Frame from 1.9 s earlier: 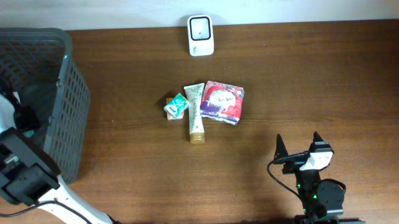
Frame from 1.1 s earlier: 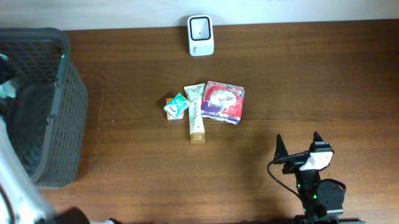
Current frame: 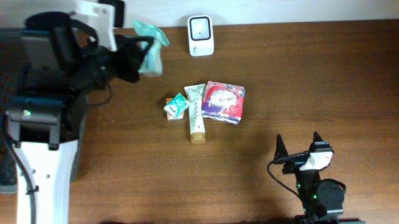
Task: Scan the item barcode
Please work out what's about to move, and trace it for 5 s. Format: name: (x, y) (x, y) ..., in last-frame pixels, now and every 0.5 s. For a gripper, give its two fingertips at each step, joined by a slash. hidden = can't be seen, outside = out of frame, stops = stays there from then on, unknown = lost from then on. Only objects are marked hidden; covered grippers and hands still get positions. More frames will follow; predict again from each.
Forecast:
mint green wipes pouch: (150, 49) (161, 68) (171, 88) (178, 100) stops
teal tissue pack: (176, 105) (170, 105) (164, 105) (161, 105) stops
orange tissue pack: (175, 109) (169, 110) (163, 110) (160, 111) stops
robot's left gripper: (148, 40)/(148, 40) (174, 68)/(174, 68) (180, 90)/(195, 86) (122, 64)/(155, 56) (104, 66)/(140, 58) stops
robot's right gripper: (280, 136)/(312, 133) (280, 136)/(312, 133) (280, 136)/(312, 133) (280, 136)/(312, 133) (280, 136)/(312, 133) (280, 136)/(312, 133) (268, 163)/(300, 135) (270, 108)/(305, 88) (239, 85)/(256, 82) (252, 84)/(277, 92) (251, 90)/(276, 99)

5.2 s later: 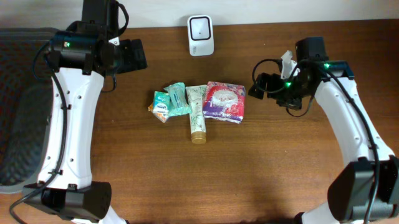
red and purple pad pack: (224, 102) (224, 102) (224, 102) (258, 111) (292, 119) (268, 123) (258, 119) (256, 118) (254, 118) (237, 95) (206, 67)
robot's right gripper: (250, 92)/(275, 100) (250, 91)/(272, 99) (238, 99)/(251, 106) (235, 110)/(235, 110) (307, 115)/(307, 115) (252, 117)/(266, 116) (231, 88)/(264, 86) (277, 95)/(299, 100) (262, 112)/(270, 114) (250, 90)/(250, 90) (217, 60)/(217, 60)

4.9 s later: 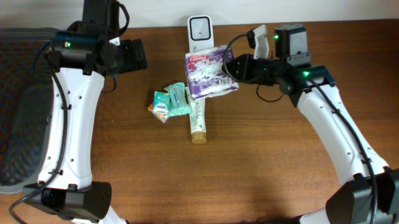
red and purple pad pack: (211, 72) (202, 62) (206, 65) (207, 68) (208, 70) (238, 88) (284, 118) (261, 117) (249, 110) (245, 99) (223, 27)
robot's right gripper: (224, 67)/(224, 67) (215, 58)/(215, 58) (219, 62)/(219, 62) (220, 64)/(220, 64) (220, 65)/(220, 65) (246, 83)/(246, 83) (292, 104)/(292, 104) (227, 101)/(244, 101) (267, 96)/(287, 103) (252, 110)/(259, 114) (228, 32)/(228, 32)

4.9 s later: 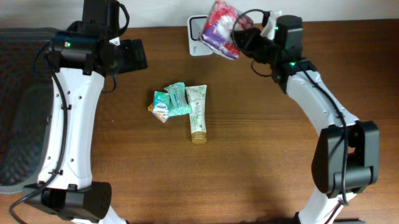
red and purple pad pack: (225, 29) (209, 12) (214, 23) (270, 47) (340, 74) (367, 85) stops
white tube with gold cap: (197, 113) (197, 113) (197, 113) (197, 113) (197, 113) (197, 113) (197, 113) (197, 113) (197, 113) (195, 114) (231, 115)
robot's right gripper: (232, 36)/(232, 36) (217, 13)/(217, 13) (215, 31)/(215, 31) (330, 52)/(330, 52) (371, 66)/(378, 88) (261, 71)/(276, 80) (194, 95)/(216, 94) (193, 95)/(215, 94) (194, 110)/(211, 111) (196, 117)/(197, 117) (246, 113)/(246, 113)

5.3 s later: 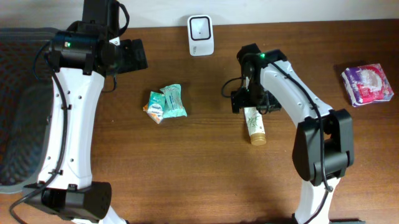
white tube with gold cap: (253, 116) (253, 116) (254, 116) (254, 116) (244, 113) (234, 110) (239, 113) stops
robot's right gripper: (239, 112)/(267, 110) (233, 104)/(261, 100) (234, 112)/(255, 105) (245, 118)/(259, 113) (235, 107)/(235, 107) (233, 108)/(234, 109) (256, 103)/(269, 110) (216, 101)/(245, 103) (209, 98)/(237, 100) (208, 99)/(236, 101) (223, 101)/(250, 104)

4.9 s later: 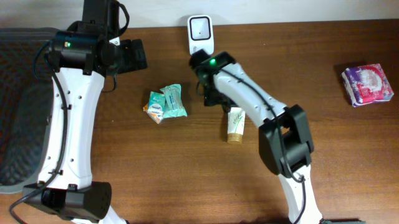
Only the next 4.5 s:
robot's right gripper: (219, 103)/(246, 104) (227, 111)/(246, 112) (234, 111)/(235, 111) (225, 108)/(226, 108) (244, 105)/(264, 112) (225, 110)/(249, 114) (224, 112)/(248, 116) (226, 115)/(248, 119) (234, 108)/(254, 114) (231, 116)/(242, 120)

